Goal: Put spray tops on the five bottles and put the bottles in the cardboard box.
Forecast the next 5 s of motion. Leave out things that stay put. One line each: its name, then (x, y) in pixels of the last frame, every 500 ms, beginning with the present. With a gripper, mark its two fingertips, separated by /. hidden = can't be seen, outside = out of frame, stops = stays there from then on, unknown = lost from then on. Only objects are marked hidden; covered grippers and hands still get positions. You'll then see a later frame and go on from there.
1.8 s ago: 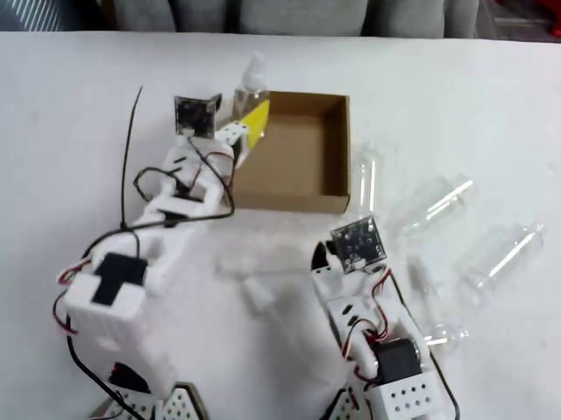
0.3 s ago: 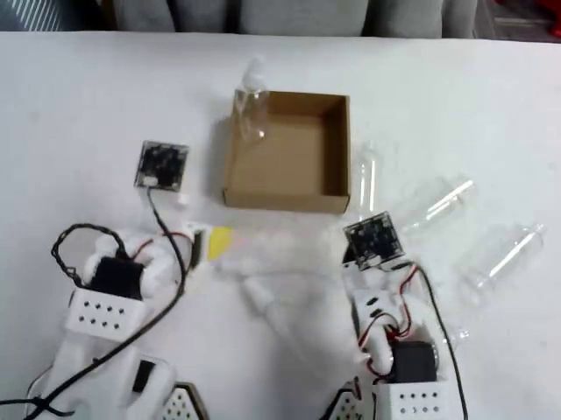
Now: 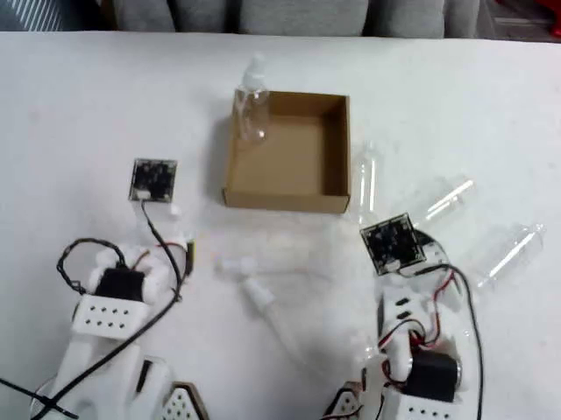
clear plastic bottle: (403, 345) (399, 346) (396, 346) (401, 342) (398, 334) (372, 312) (369, 311) (369, 311) (344, 298) (318, 280) (336, 294)
white spray top with tube: hidden (430, 294) (430, 294) (430, 294) (422, 295) (399, 282) (403, 272) (403, 272) (403, 272) (405, 272) (410, 274)
left gripper: (174, 238)/(194, 242) (175, 243)/(194, 247) (175, 243)/(194, 247) (178, 244)/(196, 249) (179, 245)/(196, 249) (179, 245)/(196, 249) (179, 245)/(196, 249) (179, 245)/(196, 249) (179, 245)/(196, 250) (182, 244)/(200, 249) (224, 243)/(241, 251)
right gripper: (401, 231)/(412, 229) (431, 273)/(443, 272) (436, 302)/(454, 302) (455, 321)/(473, 319) (449, 319)/(467, 319) (409, 295)/(427, 293) (404, 293)/(422, 290) (403, 296)/(421, 292) (382, 281)/(399, 278) (372, 266)/(390, 264) (441, 282)/(457, 287)

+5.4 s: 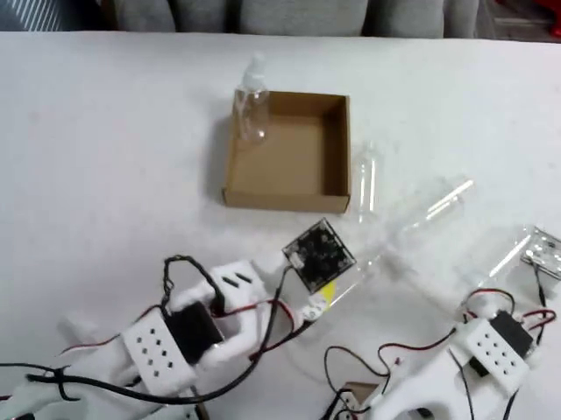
clear plastic bottle: (340, 289) (343, 286) (344, 284) (346, 282) (347, 279) (346, 274) (324, 260) (238, 242) (169, 242) (163, 235) (180, 234)
left gripper: (321, 270)/(336, 286) (343, 271)/(356, 290) (352, 270)/(368, 294) (352, 267)/(375, 297) (352, 265)/(378, 299) (352, 263)/(372, 290) (331, 249)/(352, 273) (245, 228)/(274, 245) (167, 228)/(200, 238) (154, 214)/(192, 220) (157, 209)/(197, 215)
right gripper: (478, 299)/(491, 309) (489, 312)/(501, 323) (490, 320)/(501, 331) (483, 325)/(496, 335) (478, 329)/(491, 339) (477, 328)/(490, 338) (472, 325)/(486, 335) (464, 321)/(478, 329) stops

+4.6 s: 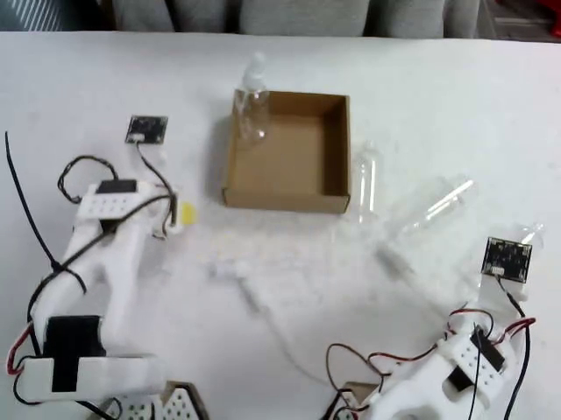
clear plastic bottle: (165, 233) (183, 234) (181, 234) (180, 234) (180, 234) (180, 230) (180, 224) (164, 218) (101, 217) (95, 219) (89, 221)
left gripper: (154, 211)/(194, 216) (158, 208)/(198, 215) (167, 209)/(213, 218) (167, 211)/(215, 221) (162, 213)/(209, 223) (163, 208)/(206, 216) (165, 201)/(204, 207) (150, 196)/(185, 198) (81, 195)/(116, 190) (75, 197)/(111, 193) (69, 200)/(105, 195)
right gripper: (461, 319)/(475, 326) (461, 319)/(475, 326) (461, 319)/(475, 326) (461, 319)/(475, 326) (461, 319)/(475, 326) (451, 310)/(465, 315) (437, 298)/(453, 300) (404, 287)/(420, 285) (307, 284)/(318, 268) (280, 283)/(288, 266) (253, 282)/(258, 263)

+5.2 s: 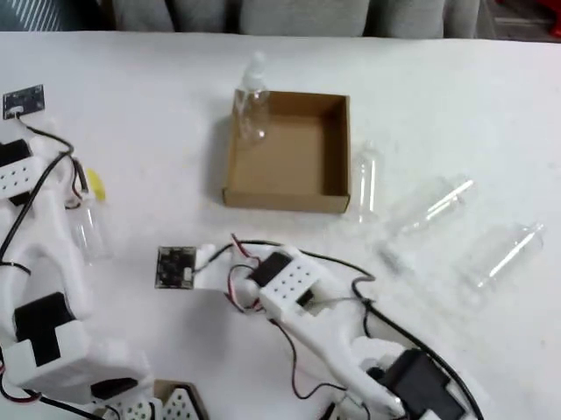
clear plastic bottle: (87, 222) (91, 214) (125, 198) (175, 181) (208, 179) (214, 189) (214, 191) (213, 192) (213, 192) (213, 192) (204, 184)
white spray top with tube: hidden hidden hidden (343, 122) (333, 47) (245, 53) (218, 69) (207, 76) (204, 106) (210, 155) (194, 152)
left gripper: (67, 201)/(103, 196) (72, 191)/(107, 186) (109, 174)/(146, 173) (160, 157)/(201, 162) (185, 161)/(231, 174) (192, 170)/(241, 189) (192, 171)/(239, 194) (191, 171)/(237, 194) (191, 171)/(237, 194) (191, 171)/(237, 194) (176, 163)/(225, 175)
right gripper: (243, 282)/(246, 262) (240, 262)/(246, 244) (279, 203)/(292, 193) (339, 111)/(361, 113) (328, 15)/(357, 15) (224, 40)/(256, 23) (195, 58)/(226, 39) (183, 63)/(212, 47) (181, 94)/(207, 80) (197, 143)/(222, 124) (252, 166)/(267, 156)

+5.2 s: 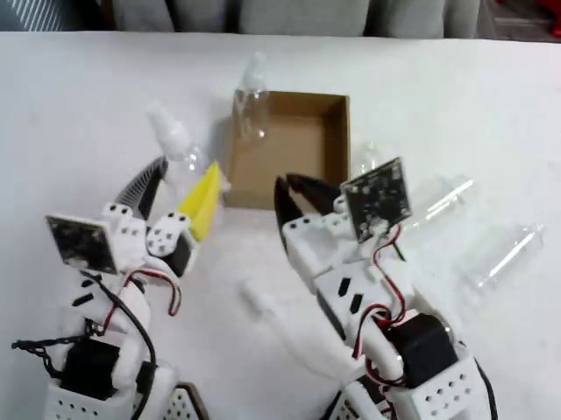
clear plastic bottle: (198, 178) (216, 172) (228, 182) (236, 182) (236, 167) (251, 142) (258, 128) (253, 128) (251, 132) stops
white spray top with tube: (181, 148) (188, 130) (204, 149) (211, 157) (215, 146) (236, 122) (249, 105) (246, 105) (245, 109) stops
left gripper: (166, 157)/(216, 162) (183, 143)/(228, 143) (196, 157)/(245, 162) (199, 163)/(253, 168) (198, 148)/(253, 152) (221, 126)/(269, 130) (234, 115)/(277, 118) (231, 114)/(271, 116) stops
right gripper: (280, 177)/(288, 174) (209, 247)/(214, 237) (224, 237)/(231, 227) (234, 233)/(241, 224) (281, 228)/(287, 224) (338, 226)/(346, 226) (350, 225)/(358, 226) stops

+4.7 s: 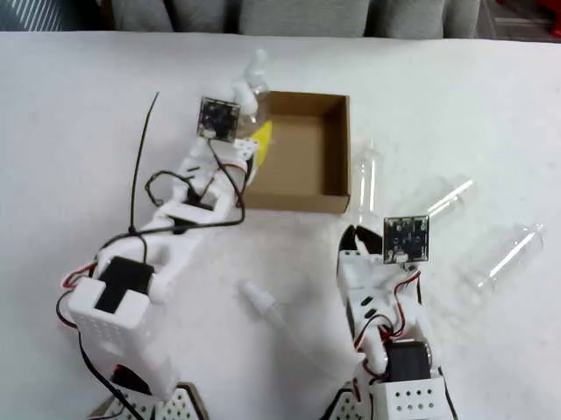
left gripper: (234, 117)/(271, 121) (233, 117)/(269, 120) (226, 115)/(275, 123) (221, 118)/(273, 128) (211, 141)/(265, 151) (186, 195)/(241, 204) (164, 238)/(203, 245) (165, 258)/(182, 262) (166, 266)/(182, 270) stops
right gripper: (351, 225)/(359, 226) (350, 227)/(358, 228) (350, 227)/(358, 228) (350, 227)/(358, 228) (351, 227)/(359, 228) (375, 216)/(383, 217) (416, 194)/(428, 193) (428, 190)/(441, 175) (435, 205)/(439, 171) (441, 222)/(441, 185) (437, 214)/(438, 182)

